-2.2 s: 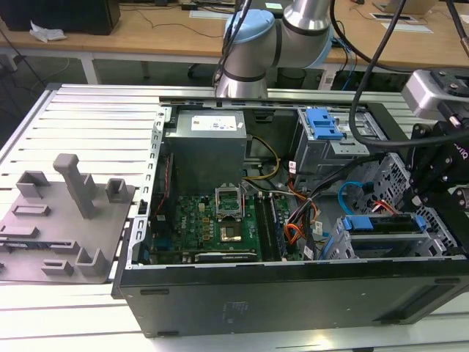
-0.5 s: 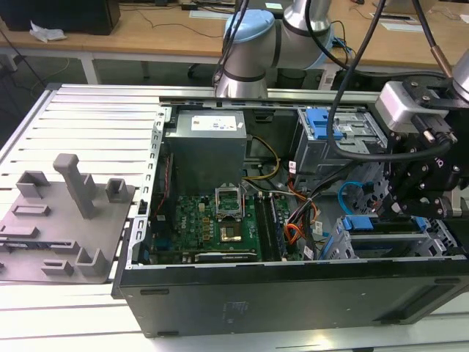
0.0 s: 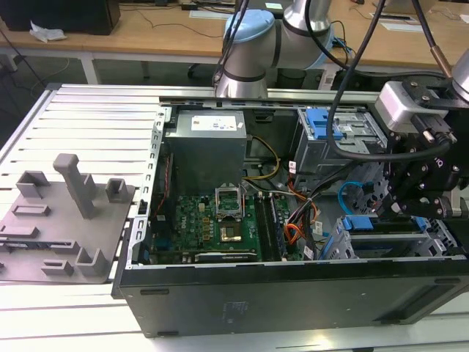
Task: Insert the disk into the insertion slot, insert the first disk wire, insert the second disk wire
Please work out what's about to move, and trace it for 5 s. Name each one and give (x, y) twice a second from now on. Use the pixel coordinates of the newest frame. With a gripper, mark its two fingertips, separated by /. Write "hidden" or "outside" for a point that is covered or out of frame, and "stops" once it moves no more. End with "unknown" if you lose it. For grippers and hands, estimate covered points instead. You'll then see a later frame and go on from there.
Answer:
gripper: (386, 207)/(387, 208) (388, 207)/(388, 208) (396, 207)/(396, 207) (400, 206)/(400, 206) (400, 205)/(401, 205) (400, 205)/(401, 205) (400, 205)/(401, 205) (397, 199)/(404, 211) (396, 197)/(403, 210) (400, 192)/(407, 205) (402, 190)/(409, 202)

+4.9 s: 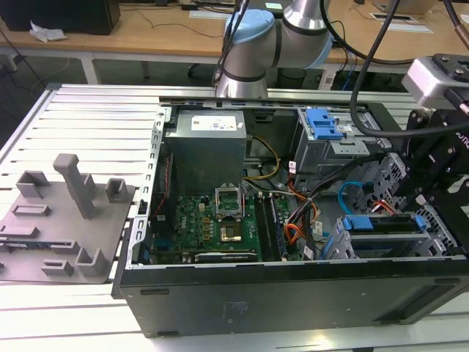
gripper: (402, 190)/(409, 202) (402, 190)/(409, 202) (399, 186)/(407, 198) (396, 180)/(402, 191) (395, 179)/(402, 190) (394, 178)/(401, 189) (390, 172)/(397, 183) (388, 171)/(395, 182) (384, 171)/(392, 182) (380, 171)/(387, 182) (377, 171)/(384, 182)

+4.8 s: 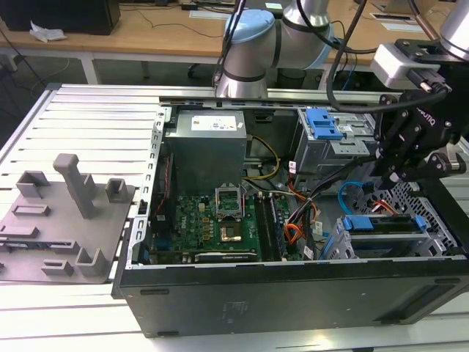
gripper: (378, 171)/(385, 182) (376, 172)/(383, 183) (366, 173)/(373, 184) (363, 178)/(371, 189) (363, 180)/(371, 190) (365, 183)/(368, 187) stops

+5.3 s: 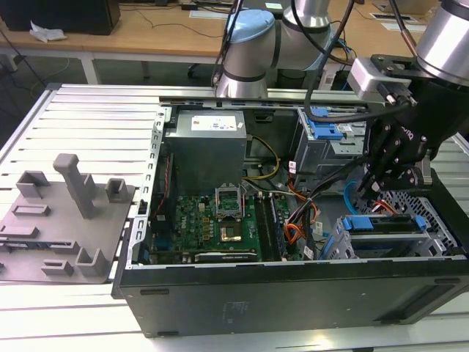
blue SATA data cable: (355, 194) (356, 197) (357, 199) (358, 200) (360, 201) (361, 201) (362, 202) (363, 202) (365, 203) stops
gripper: (367, 188)/(369, 191) (370, 193)/(372, 196) (372, 197)/(374, 200) (373, 200)/(375, 204) (376, 206)/(378, 210) (380, 207)/(382, 211) (378, 201)/(380, 205) (379, 202)/(381, 206) (379, 203)/(381, 207) (382, 204)/(384, 208) (386, 206)/(388, 210)

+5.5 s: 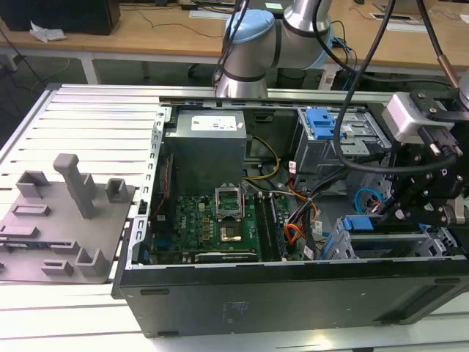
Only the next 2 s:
gripper: (388, 208)/(389, 212) (388, 211)/(390, 215) (387, 211)/(389, 215) (391, 202)/(396, 211) (397, 199)/(397, 199)

